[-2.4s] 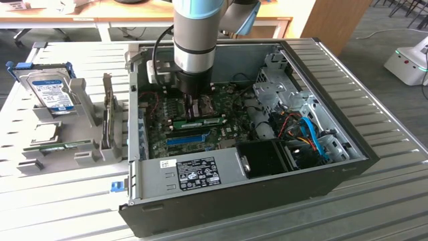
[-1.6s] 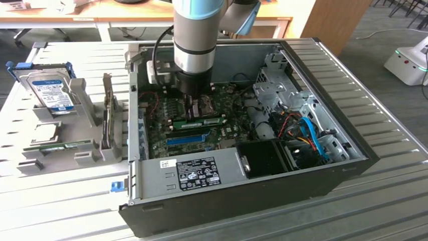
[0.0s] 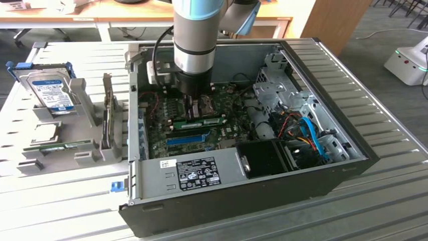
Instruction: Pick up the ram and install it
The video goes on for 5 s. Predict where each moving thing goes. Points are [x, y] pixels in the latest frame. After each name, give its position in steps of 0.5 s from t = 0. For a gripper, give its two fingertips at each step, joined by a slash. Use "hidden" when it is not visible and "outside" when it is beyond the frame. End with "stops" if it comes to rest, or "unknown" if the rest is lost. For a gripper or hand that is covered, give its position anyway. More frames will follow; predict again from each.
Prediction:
black robot gripper: [194, 122]/[193, 118] [194, 122]/[193, 118] [194, 122]/[193, 118] [194, 122]/[193, 118] [194, 122]/[193, 118] [194, 122]/[193, 118] [194, 121]/[193, 116] [194, 119]/[193, 114] [194, 116]/[193, 112] [194, 113]/[193, 108] [195, 110]/[194, 105]

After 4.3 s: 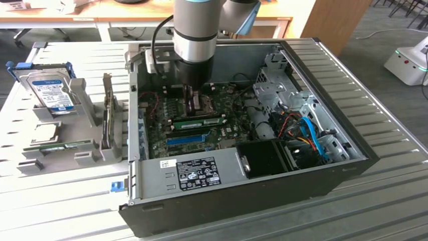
black robot gripper: [194, 114]/[193, 110] [194, 111]/[194, 106] [195, 107]/[194, 103] [195, 104]/[194, 99] [195, 100]/[194, 96] [195, 98]/[194, 93] [195, 95]/[195, 91] [196, 93]/[195, 89] [196, 91]/[196, 87] [197, 89]/[196, 85] [199, 89]/[198, 85]

